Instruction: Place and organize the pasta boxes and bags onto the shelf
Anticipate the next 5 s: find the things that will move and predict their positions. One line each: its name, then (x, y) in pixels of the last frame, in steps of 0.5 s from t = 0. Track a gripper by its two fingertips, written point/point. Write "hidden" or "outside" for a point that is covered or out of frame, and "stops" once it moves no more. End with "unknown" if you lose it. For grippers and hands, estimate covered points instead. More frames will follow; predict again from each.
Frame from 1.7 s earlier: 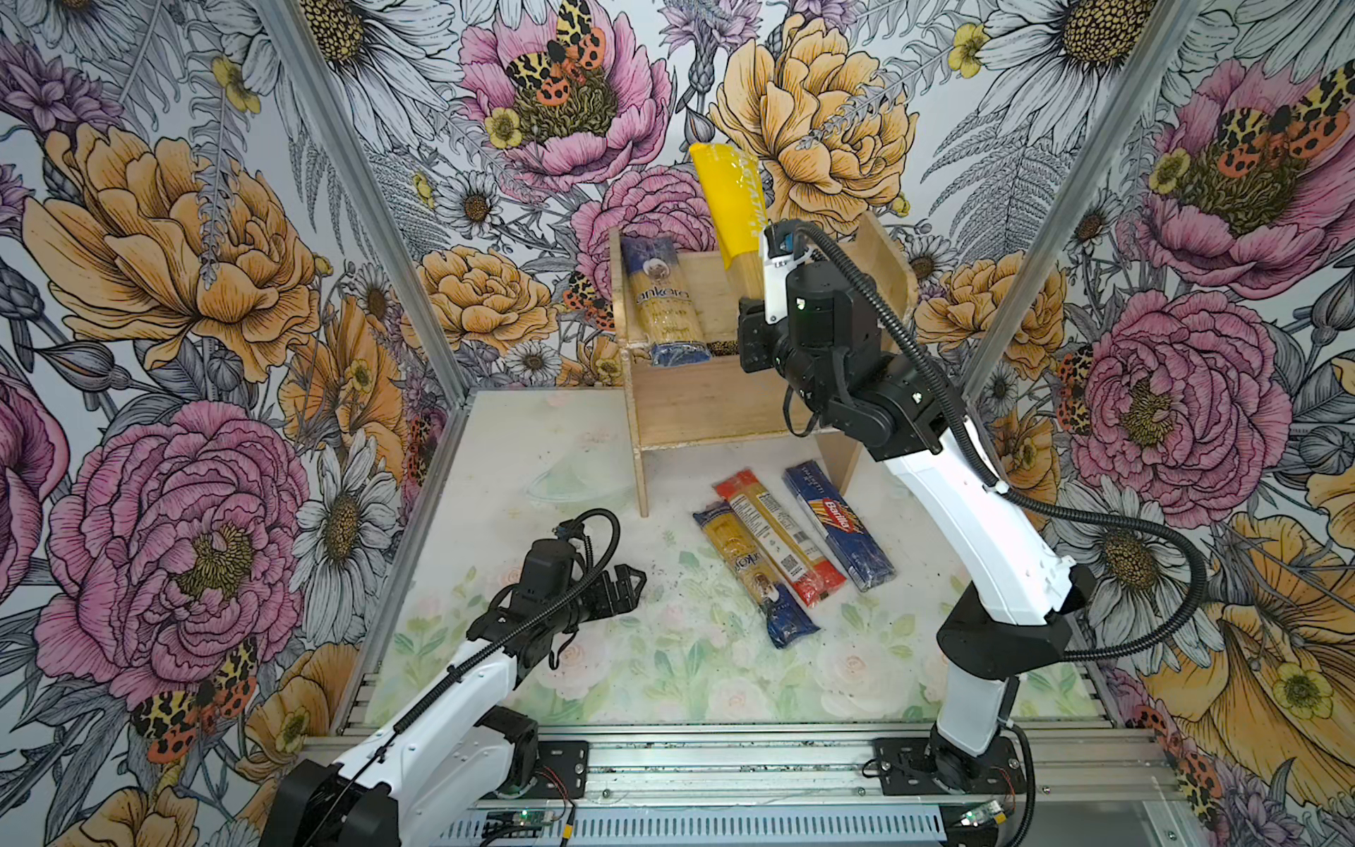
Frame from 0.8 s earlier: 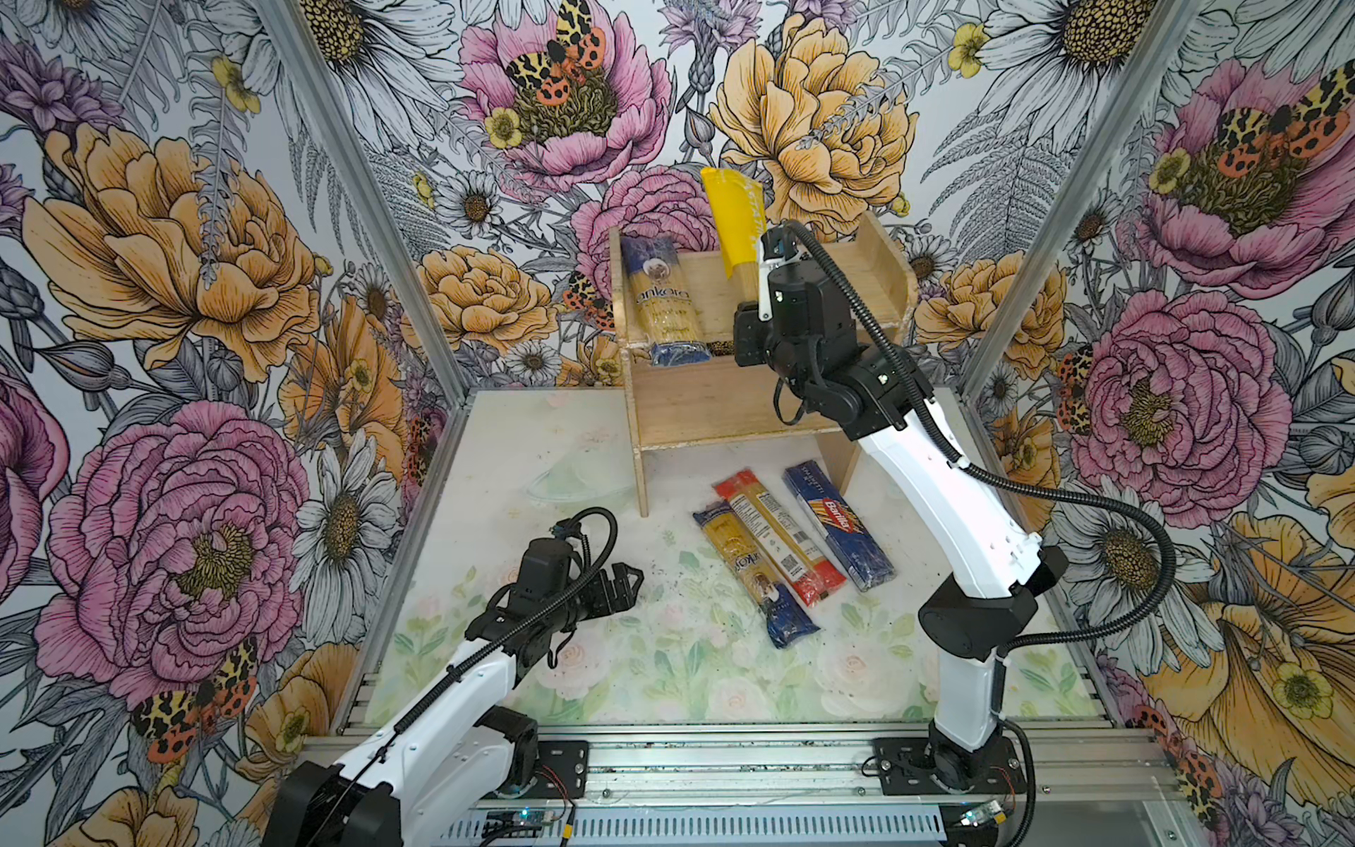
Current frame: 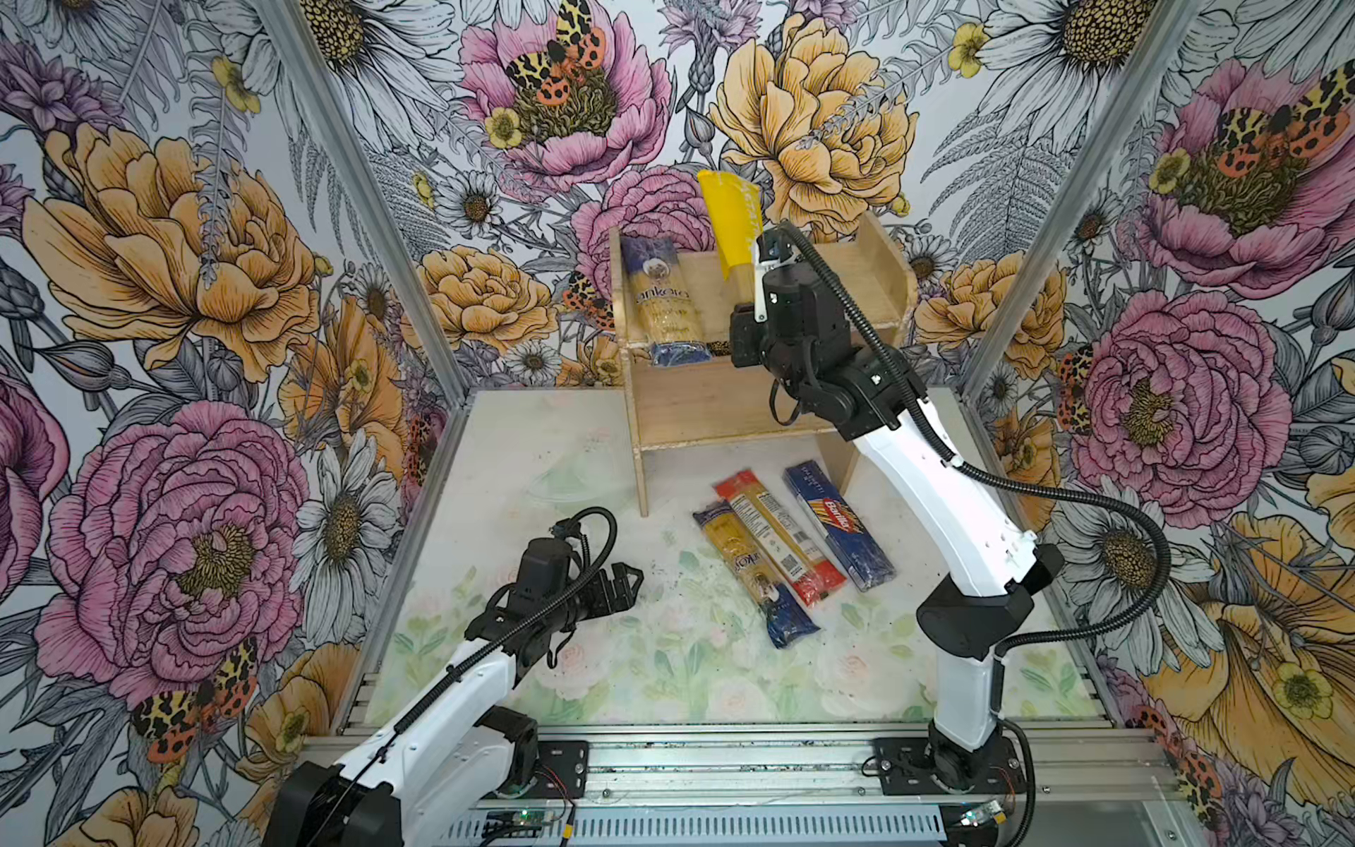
yellow spaghetti bag: (747, 263) (742, 266) (736, 286) stops
right gripper: (737, 311)/(758, 305) (732, 310)/(753, 303) (728, 299)/(755, 295) (730, 300)/(770, 293) (768, 313)/(816, 303) (763, 439)/(809, 428) (762, 551)/(805, 534) (760, 593)/(796, 574) (745, 595)/(781, 578) stops

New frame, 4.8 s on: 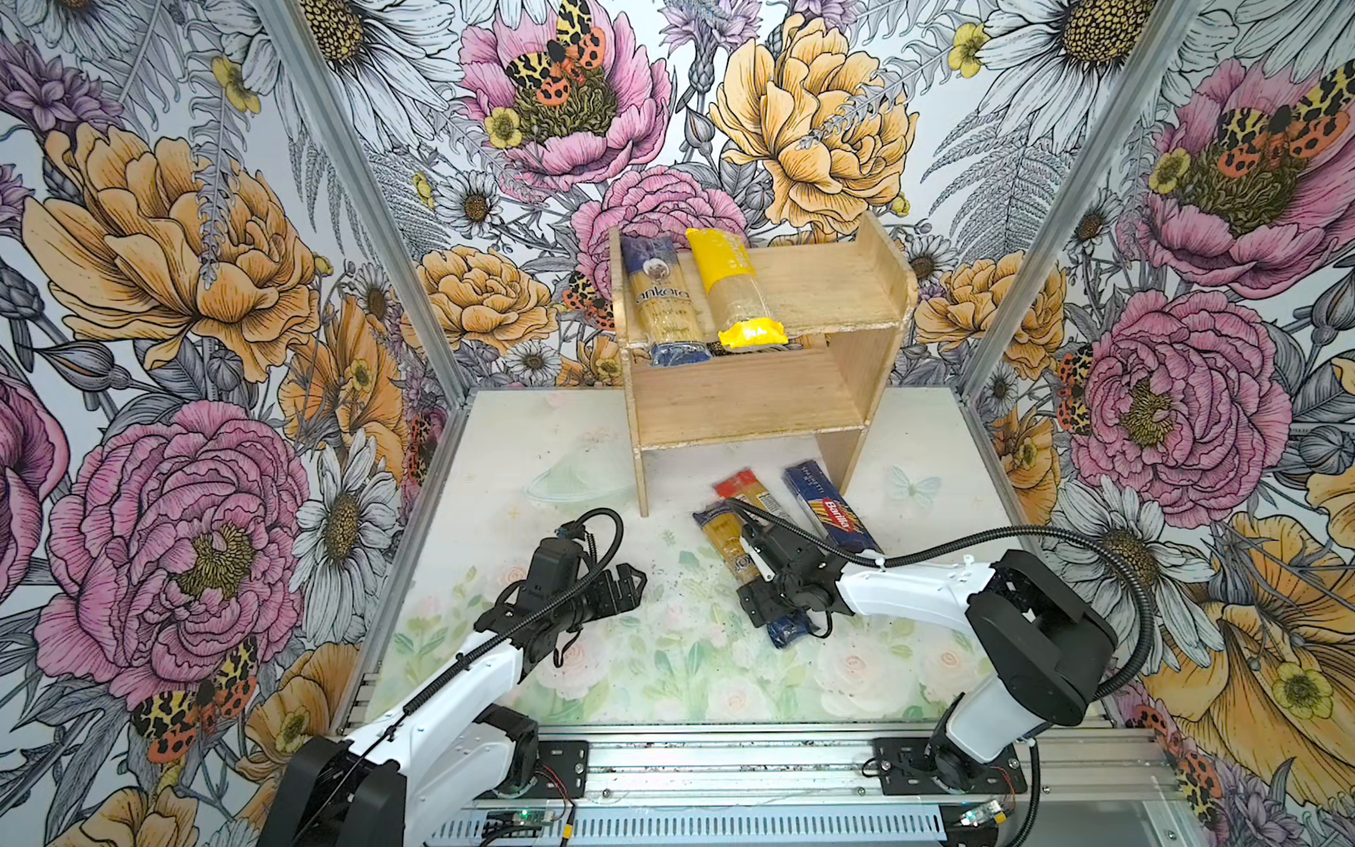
right gripper: (741, 593)/(775, 576) (741, 591)/(774, 574) (743, 597)/(776, 580) (742, 602)/(776, 585) (740, 606)/(775, 589) (742, 608)/(775, 592) (746, 609)/(775, 595) (751, 610)/(775, 597) (758, 612)/(778, 599) (768, 616)/(787, 603) (779, 618)/(798, 606)

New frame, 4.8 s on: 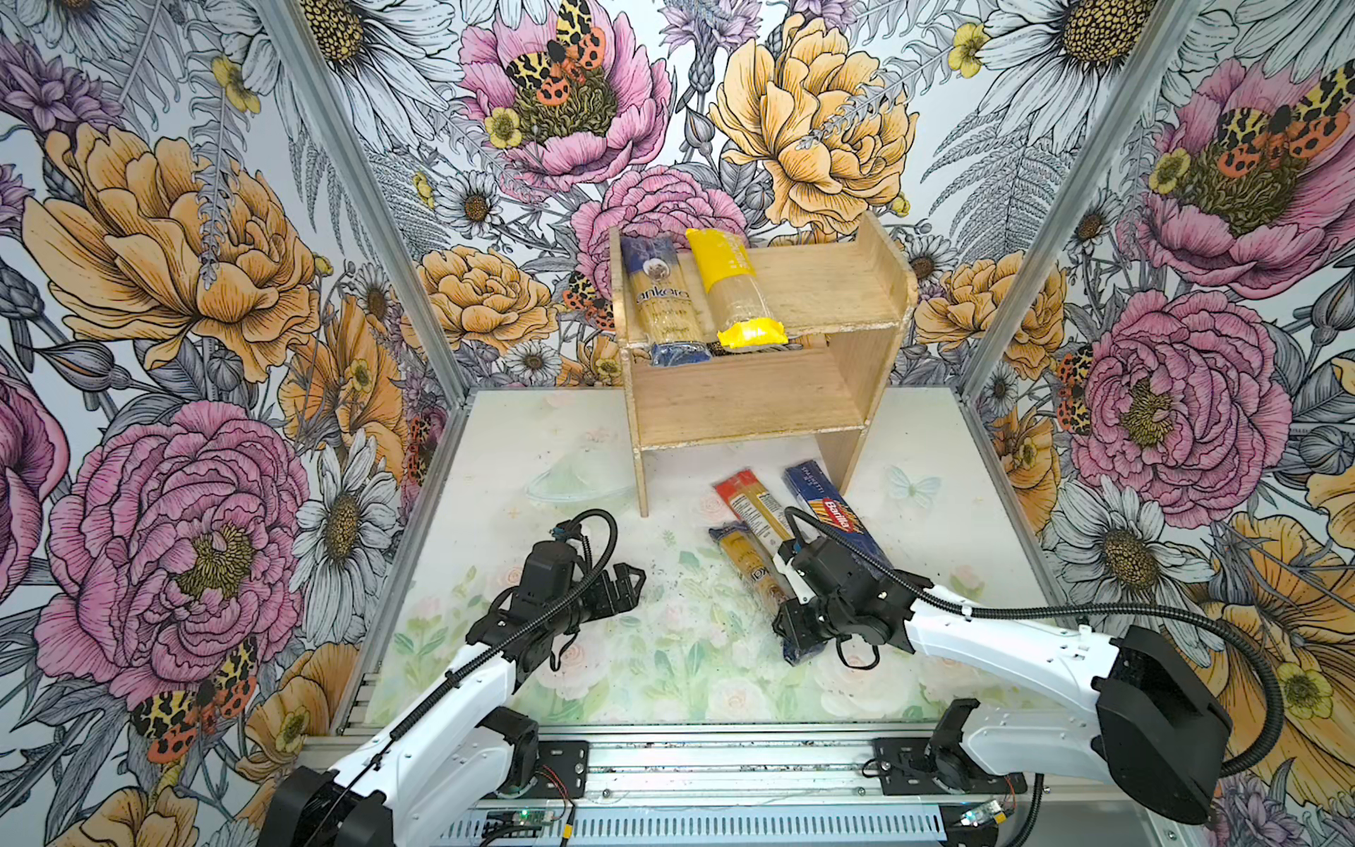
blue and gold spaghetti bag: (764, 591) (772, 589) (784, 584) (797, 571) (808, 547) (820, 524) (845, 500) (858, 482) (866, 470) (881, 449) (889, 421)
right gripper: (775, 618)/(794, 606) (783, 618)/(802, 606) (792, 615)/(811, 602) (802, 605)/(821, 595) (812, 588)/(832, 578) (824, 567)/(846, 559) (847, 551)/(868, 544) (858, 538)/(881, 532) (866, 529)/(890, 523) (881, 515)/(904, 508) (887, 487)/(912, 481)

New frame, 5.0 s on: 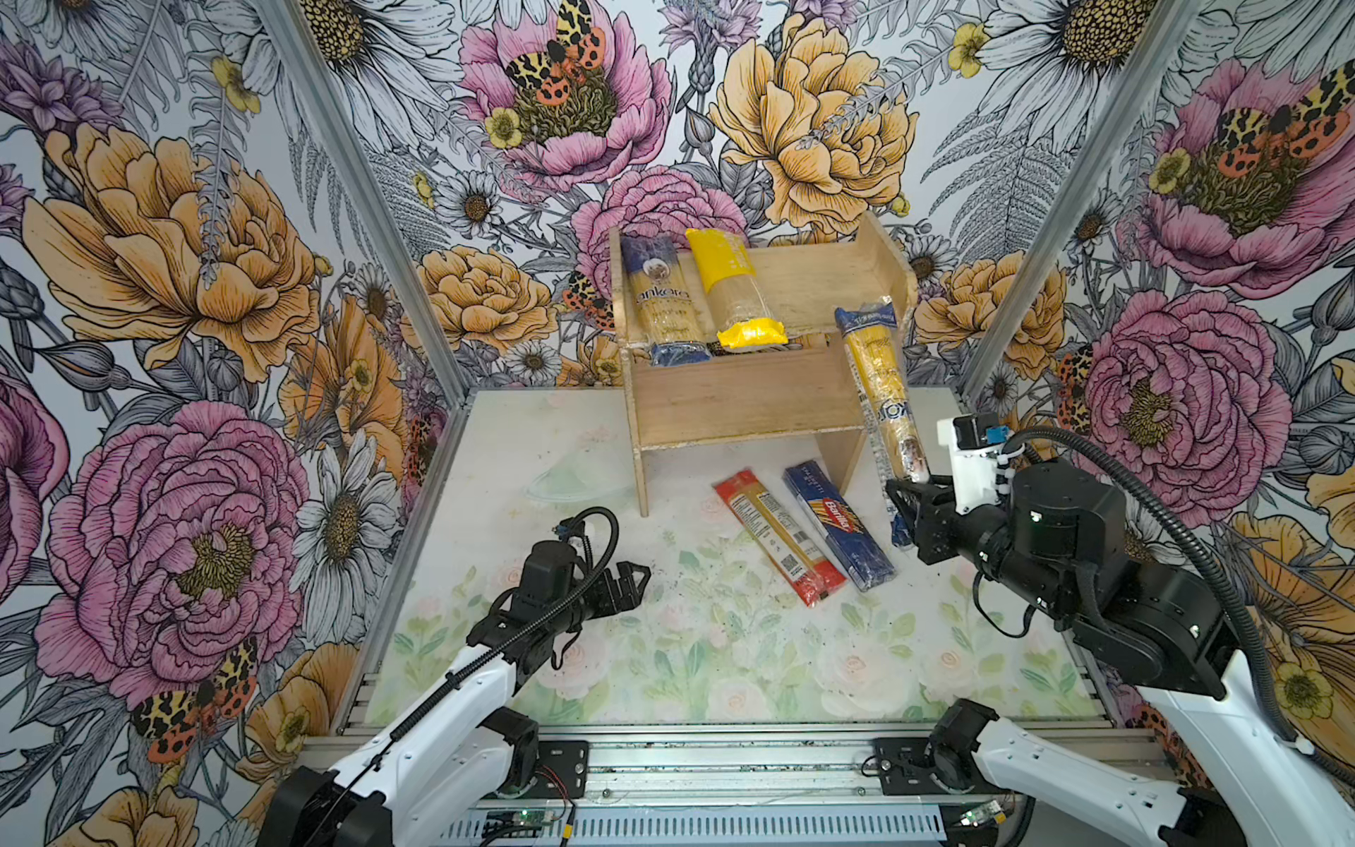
blue and gold spaghetti bag: (889, 421) (891, 394) (881, 360) (877, 327) (875, 302) (866, 284) (854, 284) (853, 272) (841, 272) (837, 260) (830, 260)
right gripper: (887, 487)/(912, 481) (889, 459)/(915, 453) (880, 428)/(906, 423) (876, 394)/(900, 390) (872, 369)/(896, 365) (861, 347)/(885, 342) (849, 344)/(873, 339) (845, 331)/(868, 327) (838, 328)/(861, 324) (835, 319)/(858, 314) (828, 318)/(851, 313)

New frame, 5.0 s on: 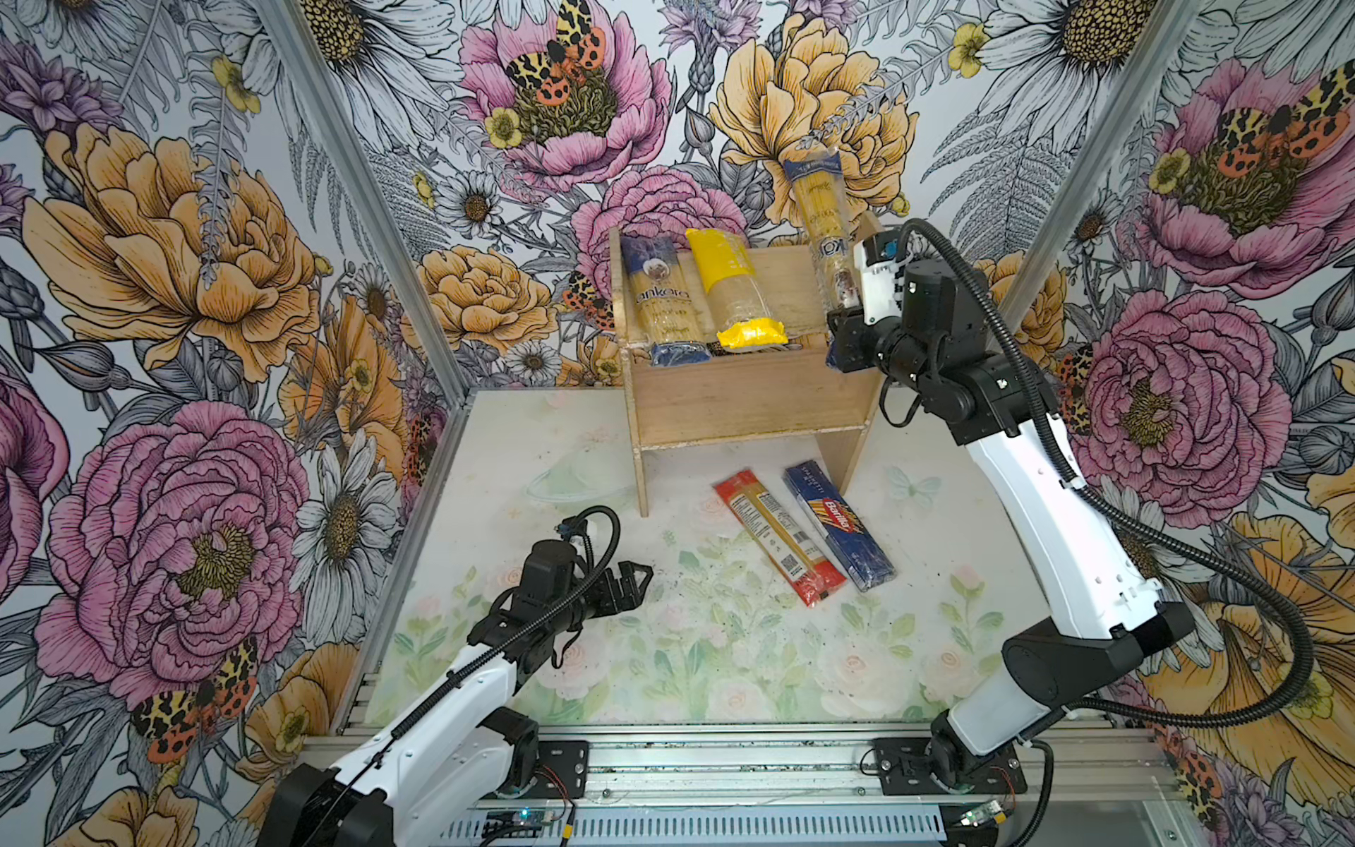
right gripper: (828, 318)/(851, 313) (826, 307)/(849, 303) (824, 307)/(847, 303) (824, 304)/(847, 300) (824, 303)/(847, 299) (822, 301)/(845, 297) (821, 295)/(845, 291) (818, 294)/(850, 290) (812, 294)/(854, 288) (831, 298)/(881, 293) (851, 388)/(902, 389)

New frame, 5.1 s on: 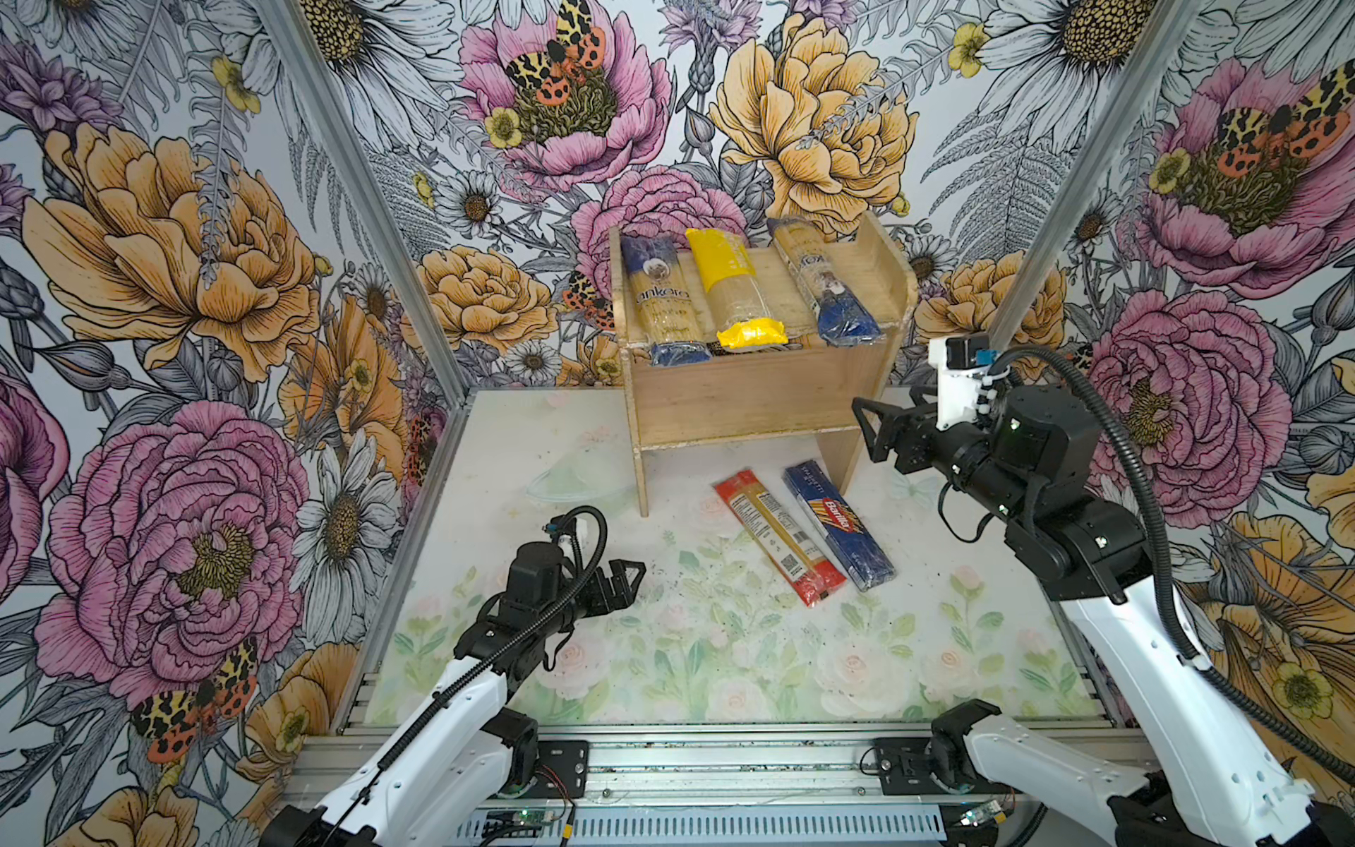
right gripper: (853, 402)/(904, 404) (843, 494)/(892, 486) (827, 552)/(872, 542) (807, 577)/(849, 566) (798, 580)/(839, 569) (794, 579)/(833, 566) (787, 577)/(825, 562) (785, 573)/(821, 560) (785, 566)/(815, 556) (779, 562)/(803, 553) (766, 566)/(789, 557)

